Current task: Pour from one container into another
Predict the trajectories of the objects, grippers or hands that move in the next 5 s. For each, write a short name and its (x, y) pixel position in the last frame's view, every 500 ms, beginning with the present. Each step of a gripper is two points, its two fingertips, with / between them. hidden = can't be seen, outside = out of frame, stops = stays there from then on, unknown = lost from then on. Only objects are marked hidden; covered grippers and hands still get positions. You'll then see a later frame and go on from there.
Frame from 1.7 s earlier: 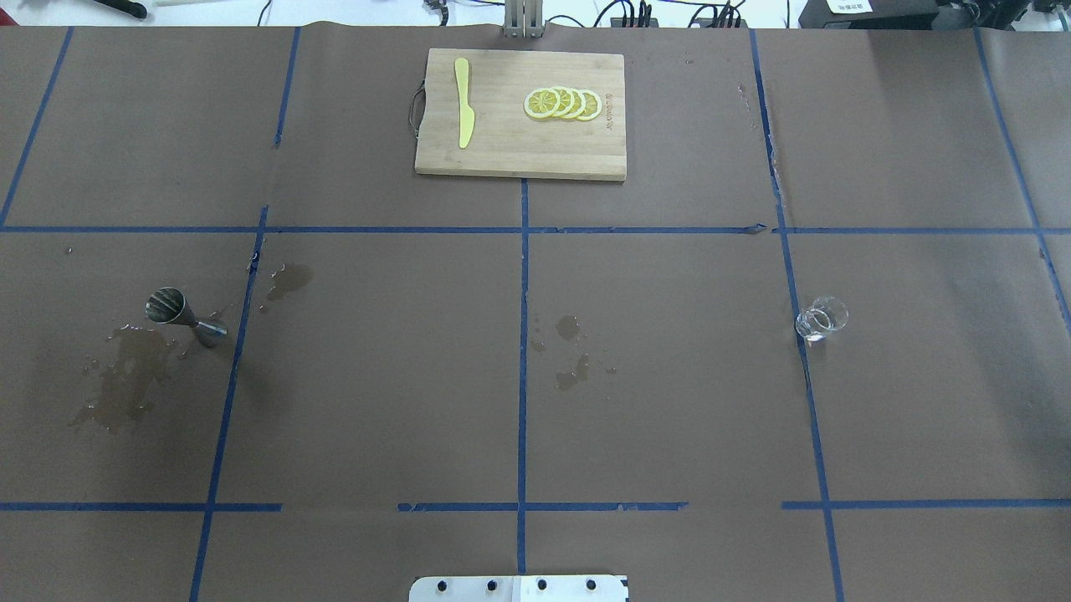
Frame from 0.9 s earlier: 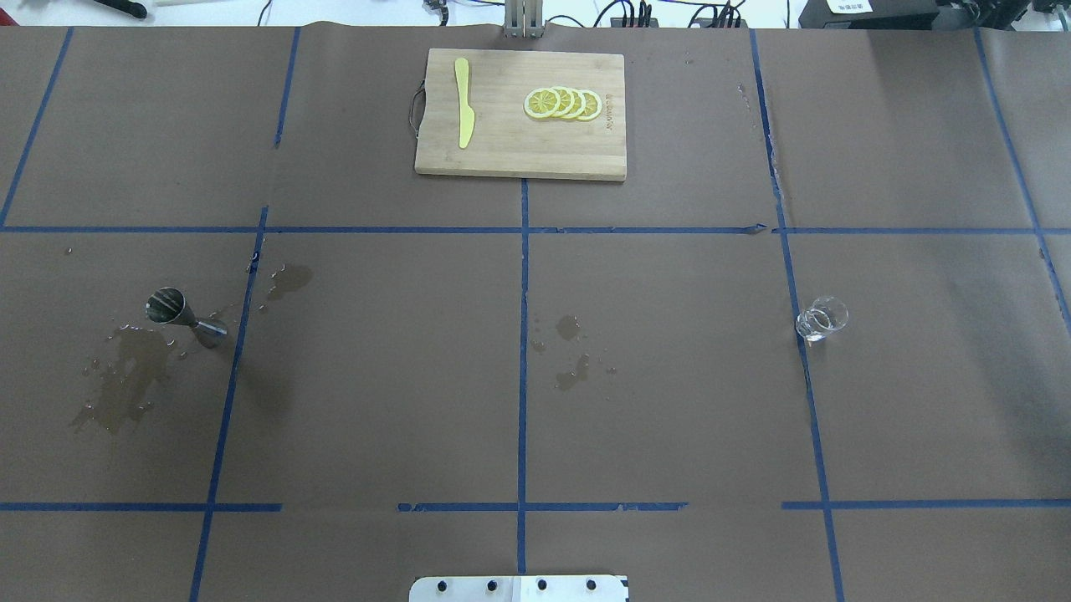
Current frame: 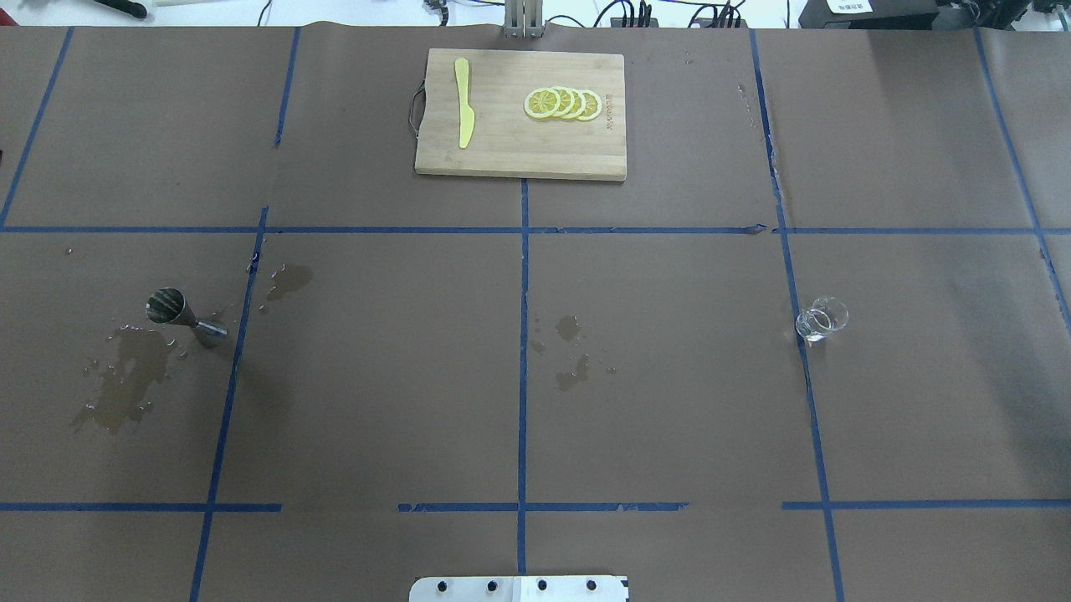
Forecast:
robot's left gripper: outside/(2, 160) (74, 157)/(134, 167) (121, 232)/(185, 233) (120, 288)/(187, 291) (116, 312)/(185, 317) (123, 329)/(191, 334) (151, 335)/(216, 340) (170, 339)/(233, 344) (163, 325)/(226, 328) (166, 316)/(224, 318) (182, 311)/(224, 312)

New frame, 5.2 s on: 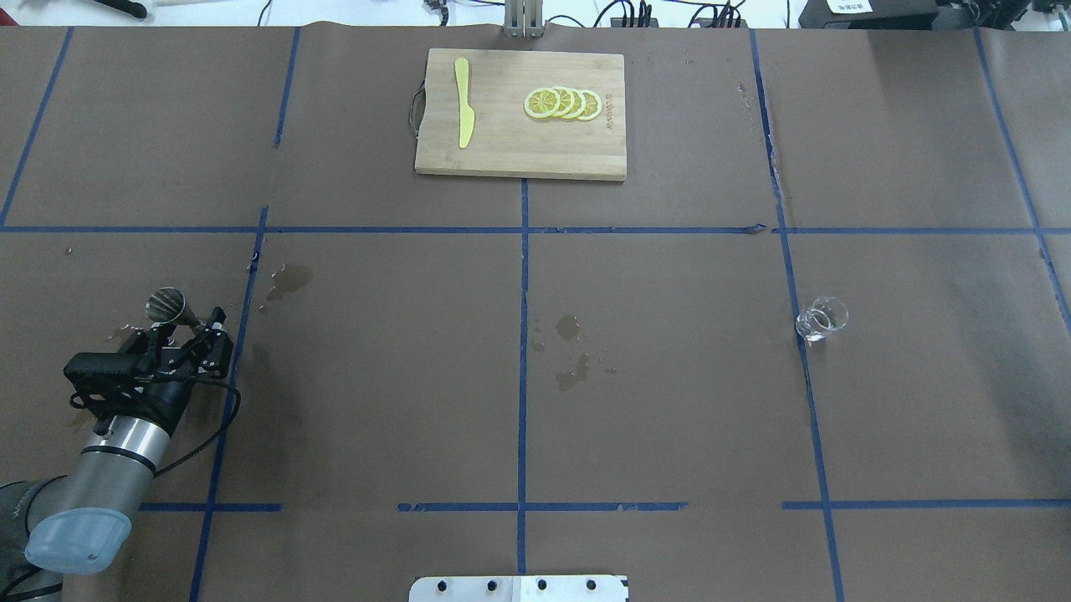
steel jigger: (186, 316) (185, 315) (182, 311) (177, 302) (228, 286) (268, 276) (280, 275) stops
robot's left gripper: (180, 310)/(221, 311) (182, 308)/(218, 309) (190, 305)/(204, 306) (185, 294)/(199, 295) (228, 277)/(243, 278) (277, 264)/(293, 266) (286, 263)/(301, 265) stops
robot's right gripper: outside outside outside outside (1051, 223)/outside (956, 214)/(1007, 201) (887, 275)/(945, 264) (829, 319)/(895, 309) (819, 340)/(885, 334) (795, 345)/(858, 340) (801, 331)/(863, 328)

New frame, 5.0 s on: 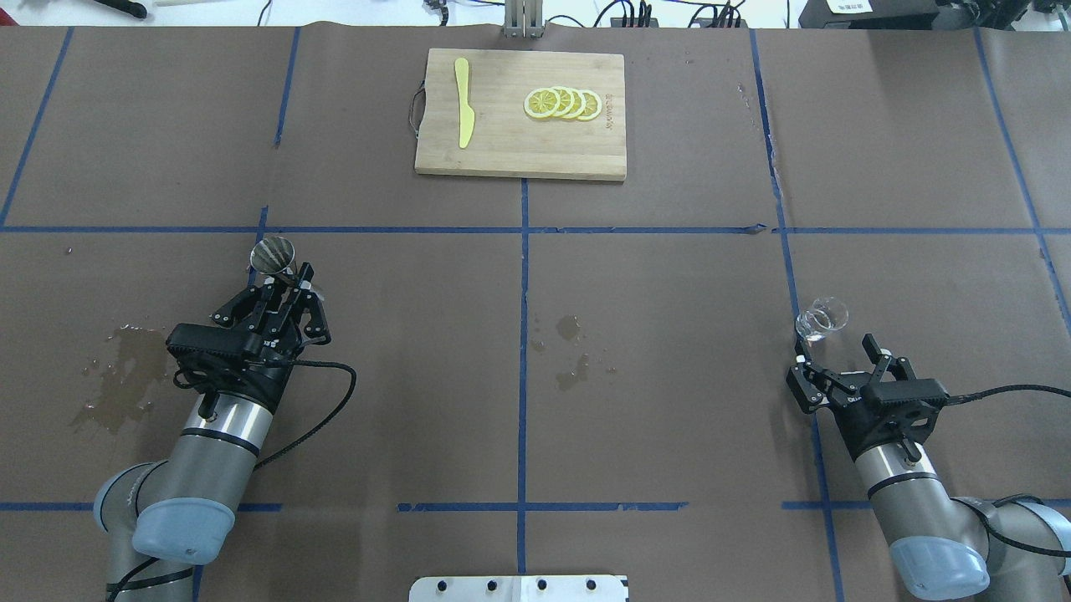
steel jigger: (286, 276) (286, 276) (286, 276) (301, 272) (354, 266) (419, 260) (454, 260) (467, 262) (482, 263) (497, 261) (510, 260)
small clear glass cup: (822, 319) (822, 319) (823, 319) (813, 301) (775, 256) (704, 231) (640, 216) (601, 212) (575, 210) (566, 214) (558, 217)
robot's left gripper: (294, 264)/(309, 266) (293, 264)/(308, 266) (294, 264)/(309, 266) (306, 261)/(321, 264) (360, 256)/(375, 261) (423, 257)/(438, 263) (466, 253)/(479, 262) (470, 255)/(482, 264) (486, 250)/(498, 261) (499, 248)/(511, 259) (510, 247)/(522, 258)
robot's right gripper: (800, 331)/(863, 327) (789, 320)/(848, 317) (798, 313)/(833, 311) (788, 295)/(823, 292) (745, 250)/(783, 244) (673, 227)/(713, 217) (604, 212)/(648, 199) (567, 212)/(613, 196) (547, 212)/(592, 195) (543, 218)/(587, 198) (539, 222)/(581, 200)

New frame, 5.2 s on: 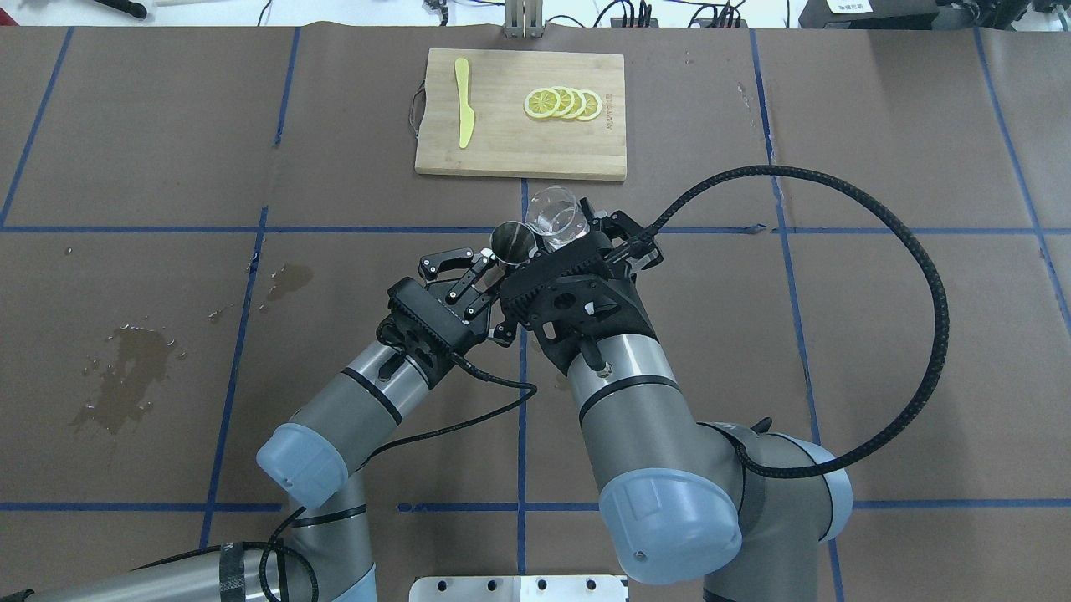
robot's right gripper: (538, 224)/(579, 201) (534, 225)/(571, 198) (539, 221)/(571, 191) (546, 216)/(574, 183) (550, 217)/(576, 182) (553, 217)/(576, 181) (558, 216)/(578, 178) (551, 212)/(569, 172) stops

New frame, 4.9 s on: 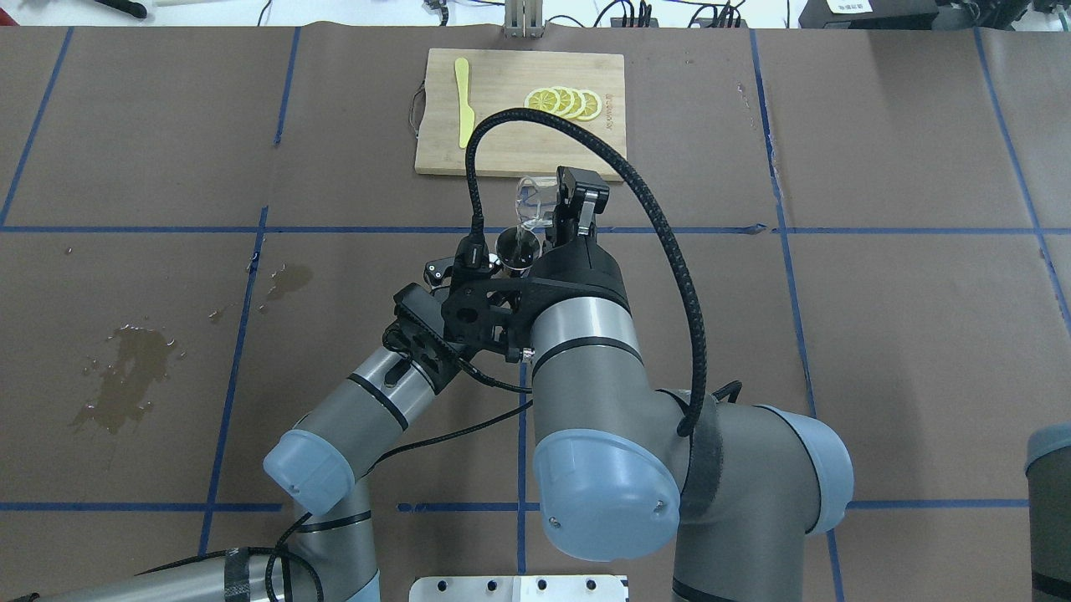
steel jigger: (519, 264) (517, 267) (495, 262) (470, 255) (391, 262) (239, 280) (125, 289) (114, 291) (134, 300) (166, 314) (188, 325)
small clear glass cup: (544, 202) (544, 202) (551, 204) (559, 205) (602, 209) (646, 218) (662, 222) stops
robot's left gripper: (519, 251)/(531, 262) (519, 255)/(531, 266) (516, 258)/(528, 269) (498, 248)/(511, 259) (404, 245)/(417, 256) (255, 270)/(268, 280) (129, 272)/(144, 278) (133, 283)/(146, 287) (146, 288)/(159, 292) (183, 303)/(196, 307) (203, 318)/(215, 323)
robot's right gripper: (552, 209)/(563, 168) (553, 208)/(563, 166) (545, 205)/(564, 165) (536, 211)/(570, 179) (590, 224)/(628, 200) (632, 229)/(672, 212) (640, 230)/(680, 214) stops

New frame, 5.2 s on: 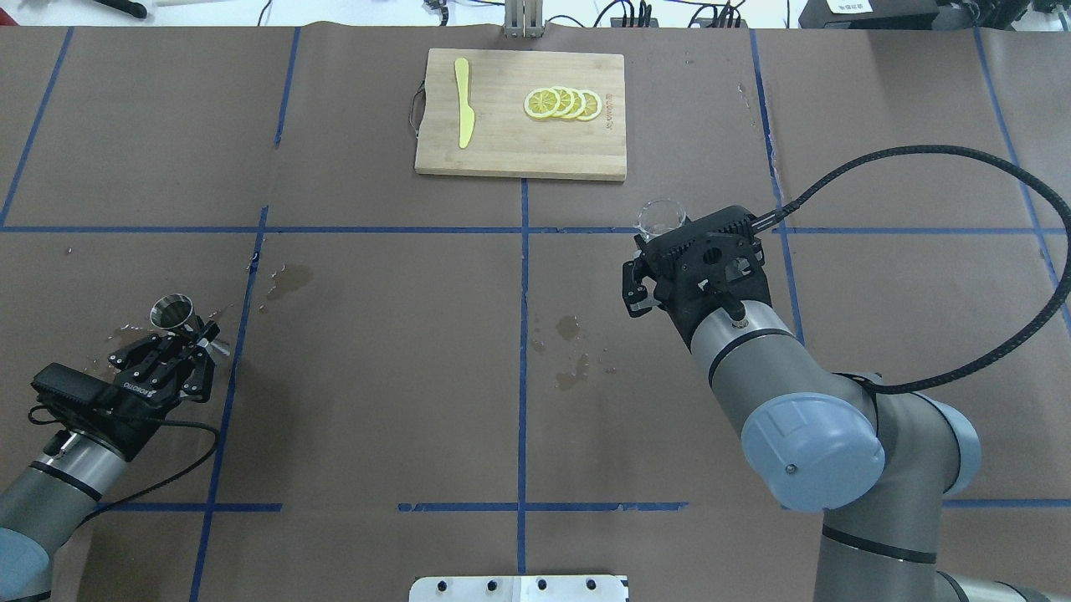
steel jigger: (191, 328) (194, 333) (197, 338) (196, 344) (195, 349) stops
small clear glass cup: (661, 227) (660, 227) (660, 227) (658, 227) (657, 227) (656, 227) (656, 227) (656, 227) (659, 230) (671, 240) (679, 247)
robot's left gripper: (204, 320)/(216, 325) (203, 326)/(216, 331) (208, 330)/(220, 334) (211, 333)/(223, 337) (210, 332)/(225, 338) (199, 329)/(236, 343) (188, 329)/(241, 351) (162, 337)/(217, 363) (149, 363)/(201, 395) (69, 376)/(118, 412) outside
robot's right gripper: (639, 236)/(678, 220) (639, 237)/(678, 220) (637, 237)/(677, 220) (636, 237)/(676, 220) (634, 237)/(673, 220) (632, 236)/(672, 220) (632, 237)/(671, 220) (632, 237)/(672, 220) (633, 236)/(672, 219) (646, 241)/(685, 228) (666, 256)/(705, 248)

